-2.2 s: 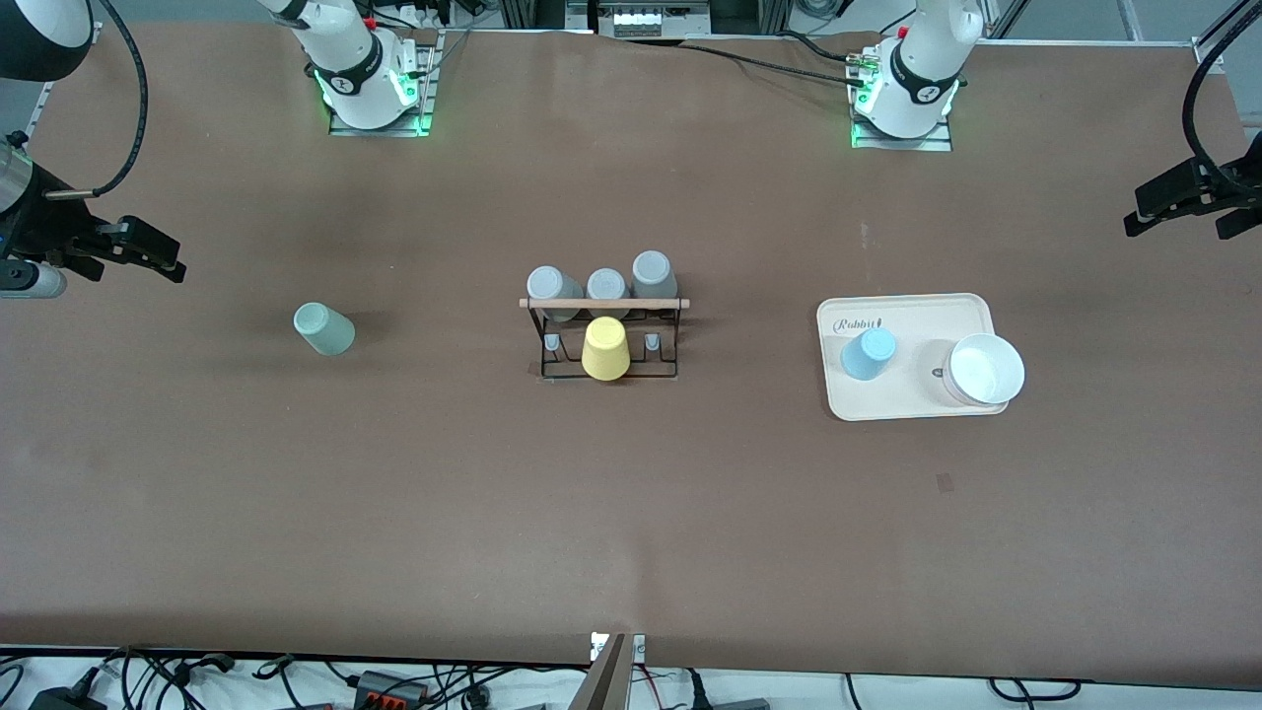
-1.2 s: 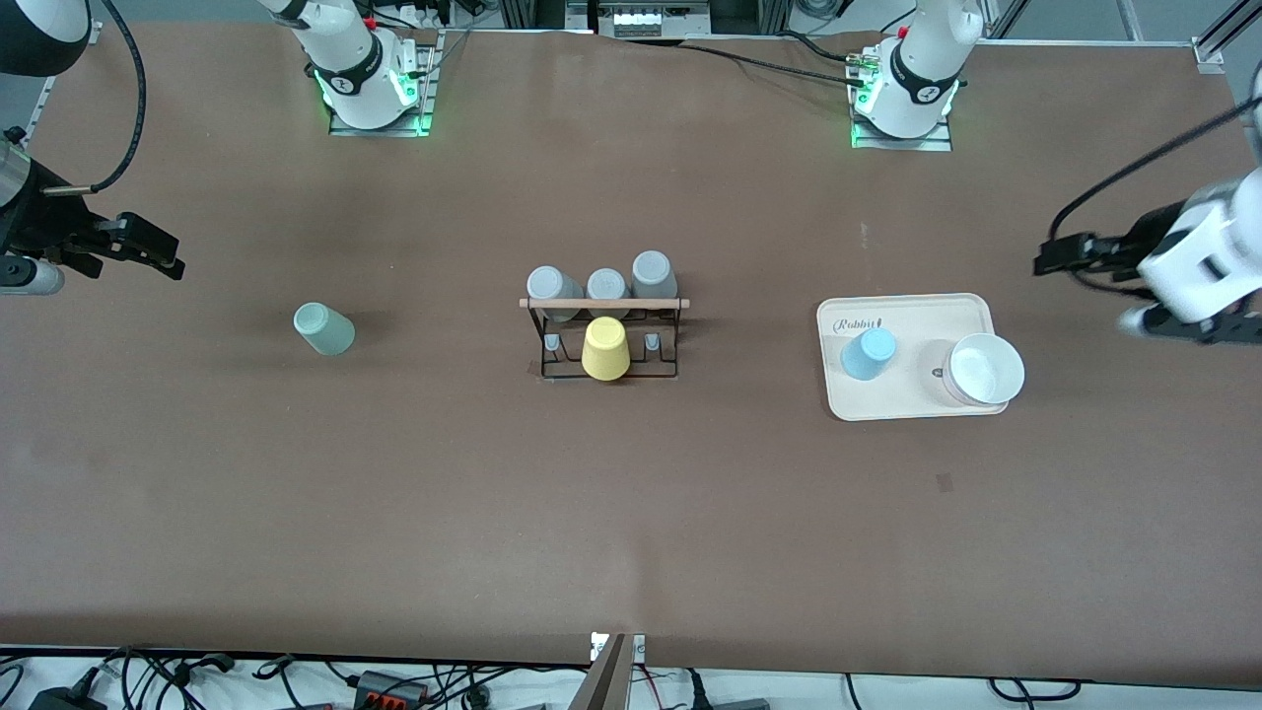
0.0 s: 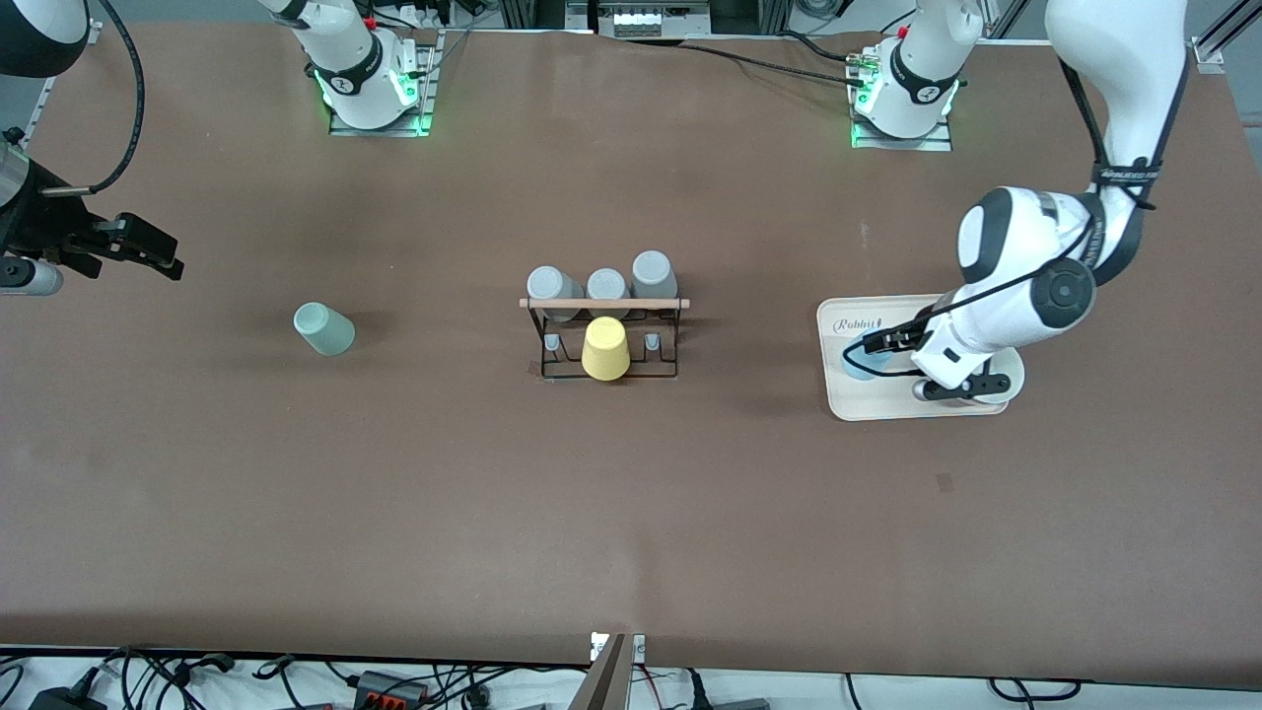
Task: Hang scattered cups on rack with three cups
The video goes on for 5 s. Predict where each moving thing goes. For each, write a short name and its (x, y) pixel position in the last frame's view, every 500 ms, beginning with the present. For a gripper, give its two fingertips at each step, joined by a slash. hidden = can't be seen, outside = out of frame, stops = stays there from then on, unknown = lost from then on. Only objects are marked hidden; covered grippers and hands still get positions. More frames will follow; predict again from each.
light blue cup: (868, 353) (868, 353) (868, 354) (872, 364) (838, 367) (771, 363) (699, 357) hidden hidden hidden hidden
robot's left gripper: (871, 349)/(922, 343) (850, 347)/(900, 342) (855, 345)/(890, 341) (861, 354)/(895, 349) (833, 360)/(869, 350) (749, 341)/(786, 326) (671, 341)/(706, 322) (646, 331)/(682, 313) (641, 337)/(675, 319) (639, 344)/(672, 326) (636, 348)/(669, 330)
robot's right gripper: (101, 271)/(176, 273) (103, 272)/(178, 274) (109, 280)/(183, 282) (110, 280)/(184, 282) (110, 280)/(184, 282) (110, 282)/(184, 284) (115, 284)/(189, 285) (122, 290)/(195, 291) (131, 295)/(203, 296) stops

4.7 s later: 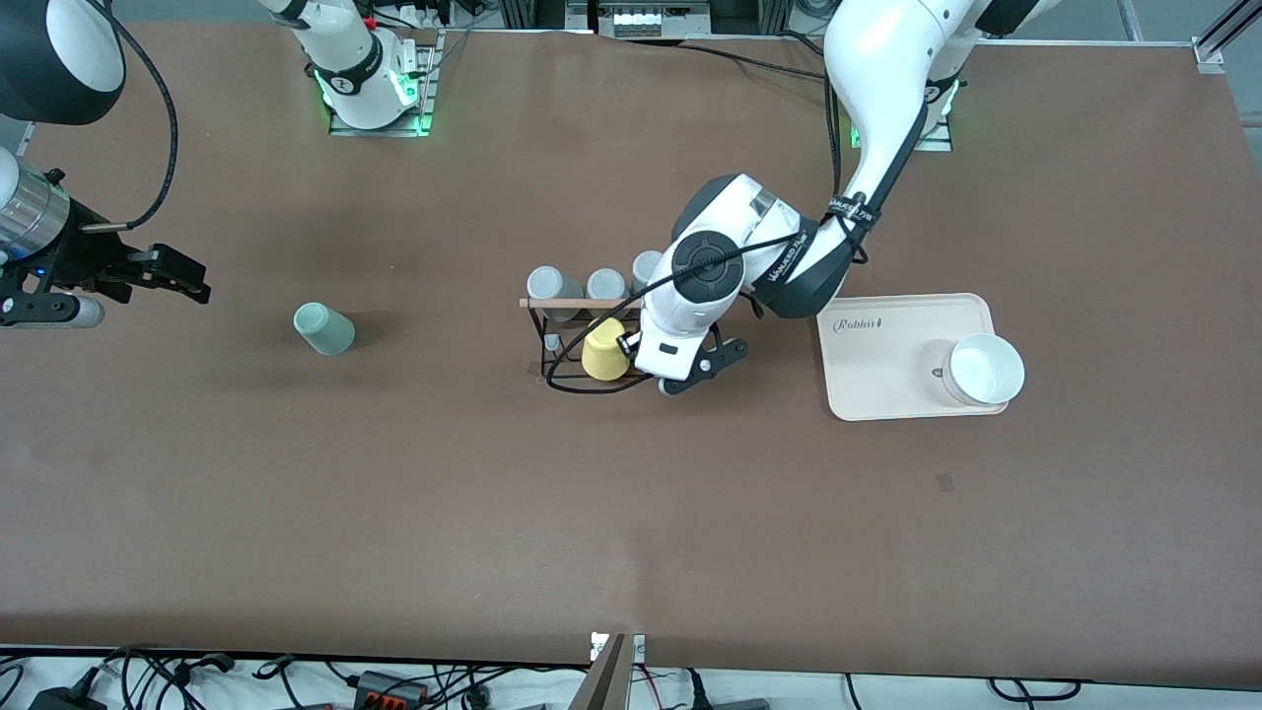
mint green cup: (323, 327) (323, 327) (323, 327) (323, 327) (323, 327) (323, 327) (324, 328) (325, 330) (322, 332) (322, 346) (382, 353)
robot's left gripper: (638, 346)/(671, 328) (635, 349)/(670, 329) (645, 352)/(691, 325) (779, 353)/(836, 321) (915, 331)/(983, 313) (1005, 289)/(1081, 285) (1030, 274)/(1111, 272) (1049, 268)/(1131, 268) (1092, 254)/(1175, 251) (1099, 247)/(1182, 244) (1116, 241)/(1200, 236)
robot's right gripper: (131, 296)/(203, 297) (133, 297)/(205, 298) (152, 305)/(221, 306) (200, 308)/(264, 307) (253, 328)/(311, 326) (270, 330)/(324, 330) (283, 325)/(334, 326) (289, 324)/(338, 325) (299, 321)/(334, 322) (284, 334)/(322, 333) (351, 341)/(394, 341)

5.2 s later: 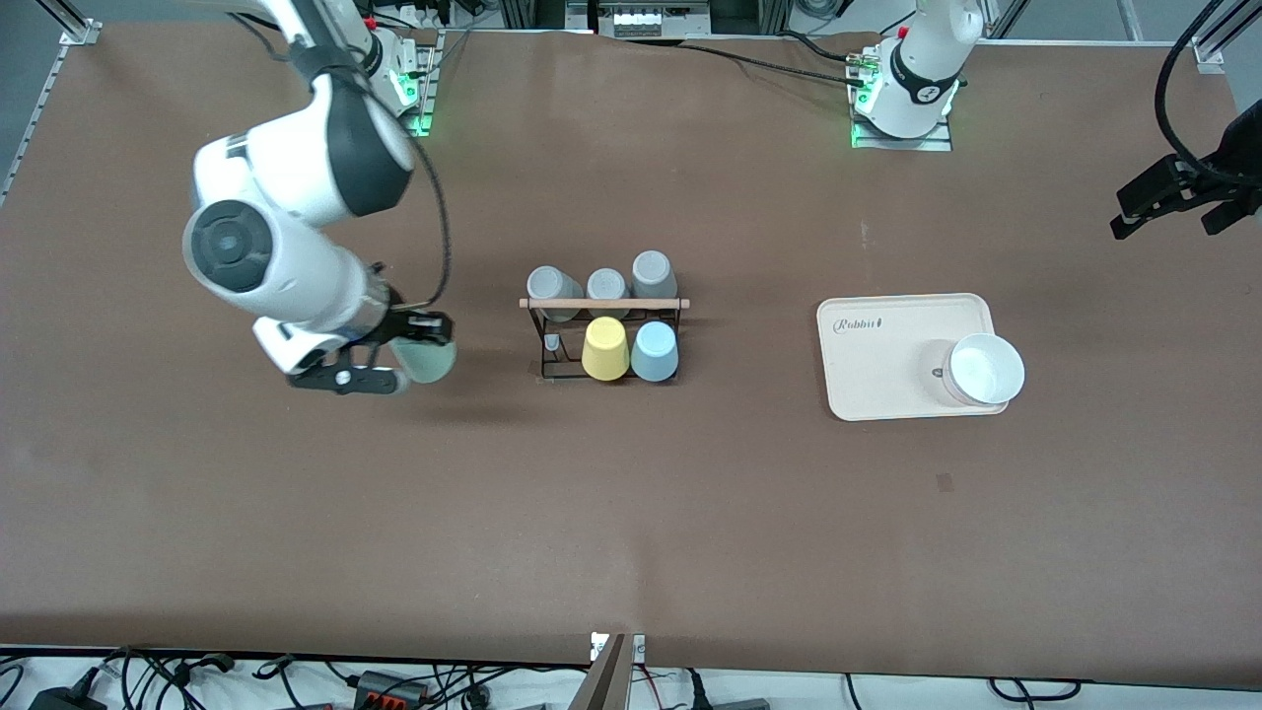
mint green cup: (422, 353) (504, 347) (523, 347) (542, 347) (557, 349) stops
robot's right gripper: (392, 336)/(436, 339) (481, 324)/(523, 332) (517, 326)/(558, 334) (526, 326)/(566, 334) (531, 326)/(570, 334) (528, 325)/(578, 336) (476, 338)/(534, 356) (295, 365)/(358, 381) (160, 369)/(232, 377) (43, 338)/(122, 342) (59, 325)/(137, 328)

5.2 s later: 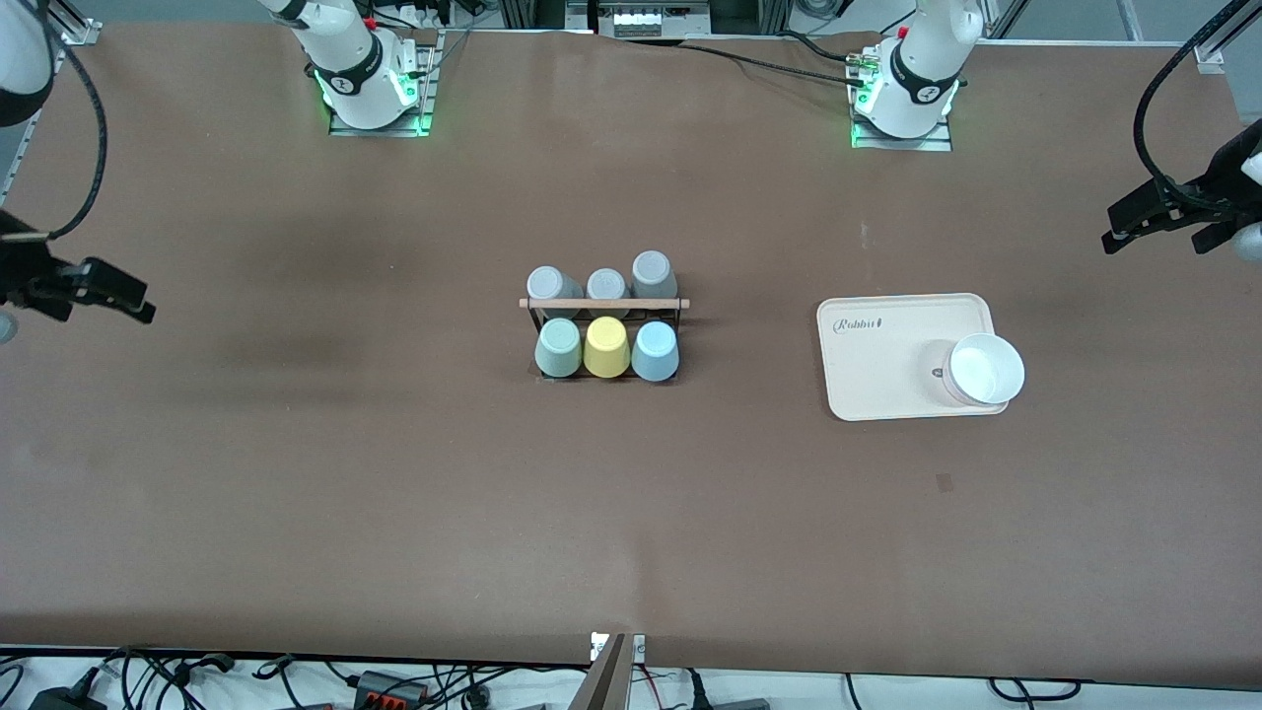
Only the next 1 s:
robot's right gripper: (73, 313)/(149, 315) (93, 271)/(169, 271) (92, 259)/(168, 258)

